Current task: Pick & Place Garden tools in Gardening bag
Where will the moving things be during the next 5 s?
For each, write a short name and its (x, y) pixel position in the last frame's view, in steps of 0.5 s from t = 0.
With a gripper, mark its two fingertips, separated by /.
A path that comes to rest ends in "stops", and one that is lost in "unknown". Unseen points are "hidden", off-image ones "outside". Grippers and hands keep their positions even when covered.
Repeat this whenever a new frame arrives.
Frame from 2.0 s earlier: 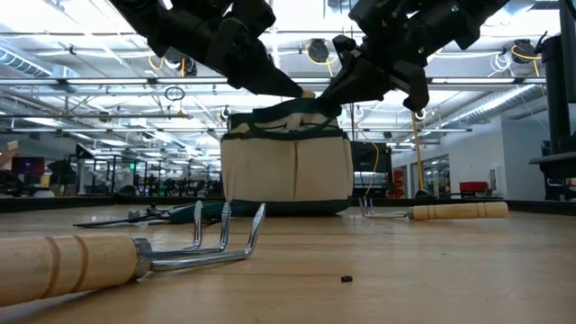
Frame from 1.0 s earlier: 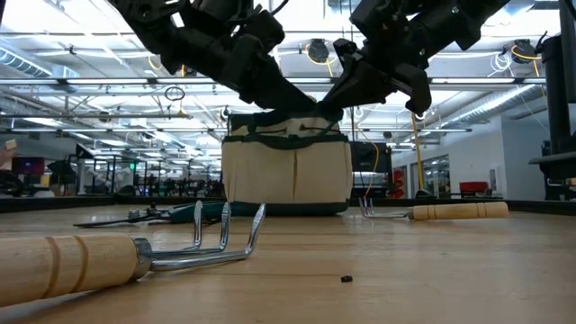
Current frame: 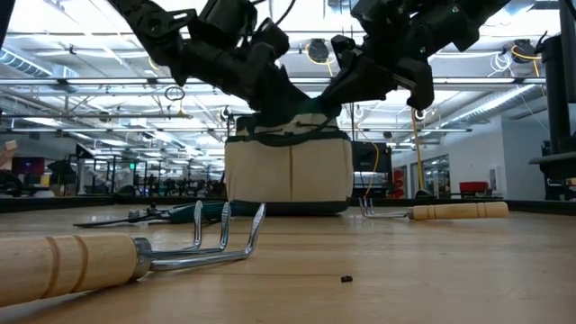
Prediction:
robot's left gripper: (319, 114)/(319, 111) (320, 116)/(320, 114) (318, 94)/(316, 88) (301, 113)/(302, 111) (310, 112)/(310, 111) (313, 121)/(314, 120) (309, 116)/(310, 115) (288, 80)/(286, 73) (252, 96)/(242, 84) (250, 90)/(245, 83) (251, 91)/(247, 86)
robot's right gripper: (324, 99)/(324, 99) (320, 96)/(320, 96) (332, 117)/(332, 117) (327, 110)/(327, 110) (325, 108)/(325, 108) (326, 108)/(326, 108) (326, 107)/(326, 106) (327, 107)/(323, 103) (329, 77)/(325, 73) (420, 140)/(413, 143) (445, 183)/(440, 185)

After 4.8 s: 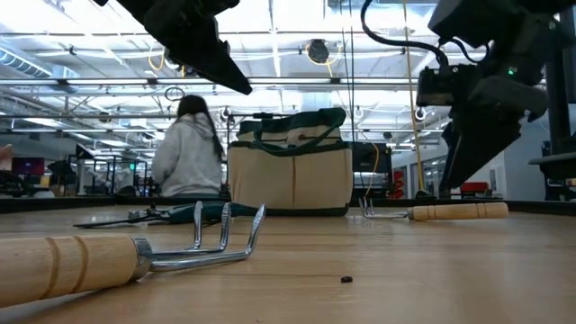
wooden-handled hand rake: (436, 211) (436, 211) (405, 162) (373, 113) (360, 90) (370, 91) (380, 94) (380, 102) (364, 107) (343, 100) (323, 91)
robot's left gripper: (251, 91)/(247, 85) (251, 91)/(247, 85) (250, 98)/(248, 97) (263, 104)/(261, 103) (262, 109)/(259, 107) (271, 96)/(268, 90) (272, 93)/(269, 87) (273, 92)/(269, 86) (260, 105)/(249, 101) (272, 112)/(265, 109) (286, 99)/(274, 97)
robot's right gripper: (452, 173)/(447, 175) (465, 206)/(458, 206) (435, 189)/(432, 188) (384, 99)/(381, 98) (384, 99)/(381, 96) (394, 96)/(390, 94) (412, 78)/(406, 80) (405, 105)/(401, 105) (377, 108)/(375, 107) (369, 107)/(366, 106) (337, 91)/(336, 89)

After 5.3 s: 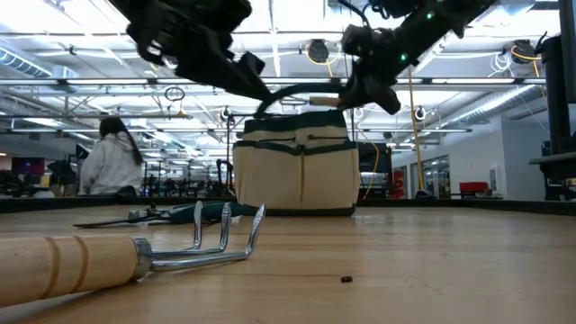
wooden-handled hand rake: (317, 100) (315, 102) (308, 114) hidden hidden hidden hidden hidden hidden hidden hidden
robot's left gripper: (270, 96)/(248, 88) (266, 83)/(255, 83) (265, 121)/(259, 126) (261, 131)/(261, 132) (265, 128)/(264, 128) (260, 133)/(260, 133) (273, 118)/(273, 118) (268, 124)/(267, 124) (269, 123)/(269, 123) (268, 125)/(267, 125) (263, 128)/(262, 129)
robot's right gripper: (340, 104)/(340, 100) (340, 89)/(337, 84) (328, 105)/(324, 100) (315, 116)/(310, 110) (313, 127)/(307, 119) (330, 123)/(322, 108) (356, 134)/(349, 120) (352, 130)/(345, 115) (349, 129)/(345, 123) (354, 134)/(353, 134) (364, 124)/(364, 123)

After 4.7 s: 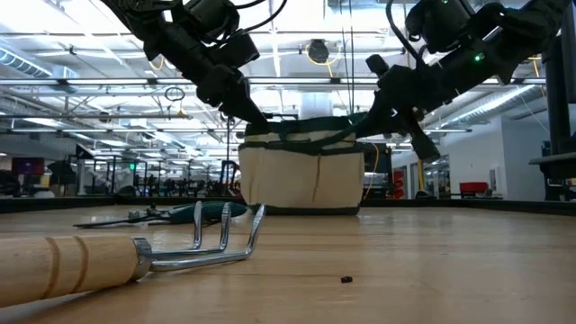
robot's left gripper: (267, 125)/(267, 125) (275, 97)/(275, 97) (295, 96)/(295, 95) (302, 139)/(303, 138) (300, 146)/(301, 145) (295, 103)/(295, 102) (242, 91)/(240, 87) (221, 76)/(204, 63) (172, 129)/(119, 136) (143, 149)/(94, 181) (201, 163)/(145, 192)
robot's right gripper: (358, 132)/(358, 132) (364, 130)/(364, 130) (349, 121)/(349, 121) (351, 130)/(351, 130) (360, 126)/(360, 126) (359, 133)/(359, 133) (357, 130)/(357, 130) (358, 134)/(359, 128) (357, 111)/(361, 102) (356, 103)/(359, 95) (355, 103)/(359, 95)

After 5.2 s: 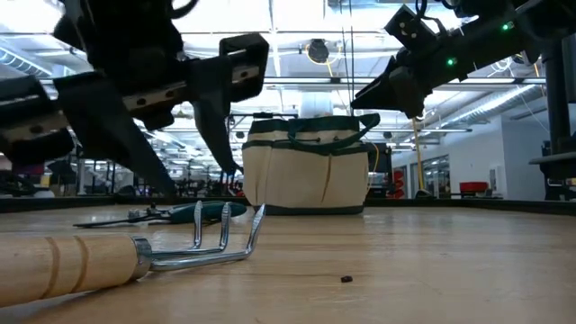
beige and green gardening bag: (305, 166) (305, 166) (305, 166) (305, 166) (305, 166) (305, 166) (305, 166) (305, 166) (299, 167) (275, 167) (275, 168)
wooden-handled hand rake: (113, 257) (113, 257) (113, 257) (121, 254) (130, 248) (228, 131) (297, 63) (292, 123) (288, 136) hidden hidden
robot's left gripper: (224, 167)/(169, 190) (220, 186)/(145, 190) (261, 198)/(209, 200) (228, 235)/(204, 235) (228, 225)/(225, 226) (264, 96)/(264, 96) (295, 22)/(295, 22) (294, 87)/(294, 87) (289, 102)/(289, 102) (286, 138)/(285, 138) (292, 125)/(283, 137)
robot's right gripper: (355, 103)/(359, 95) (355, 102)/(359, 95) (356, 104)/(360, 96) (356, 104)/(360, 97) (356, 104)/(360, 97) (353, 102)/(355, 94) (340, 91)/(342, 88) (349, 119)/(347, 114) (349, 122)/(348, 118) (346, 117)/(346, 116) (346, 117)/(346, 117)

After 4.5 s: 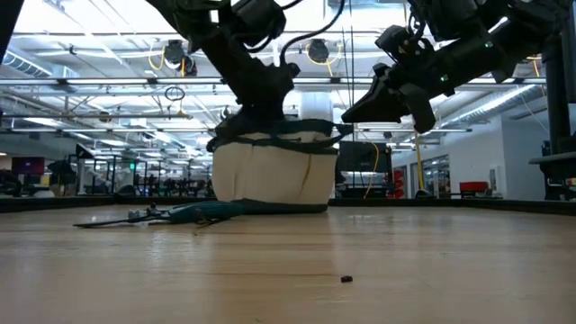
green-handled pruning shears: (174, 214) (174, 214) (174, 214) (174, 214) (174, 214) (199, 177) (224, 140) (249, 103) (264, 79) (268, 75) (256, 92)
robot's left gripper: (286, 138)/(285, 138) (292, 125)/(283, 137) (268, 60)/(264, 69) (226, 94)/(222, 90) (207, 166)/(207, 160) (198, 206)/(200, 203) (207, 217)/(208, 216) (267, 108)/(268, 105) (284, 46)/(286, 45) (277, 60)/(279, 60) (272, 83)/(273, 83)
robot's right gripper: (346, 117)/(346, 116) (346, 117)/(346, 117) (351, 125)/(351, 125) (346, 115)/(346, 115) (345, 113)/(345, 113) (345, 114)/(345, 114) (345, 114)/(345, 114) (345, 114)/(345, 114) (346, 116)/(346, 116) (357, 126)/(357, 126) (349, 89)/(349, 89)

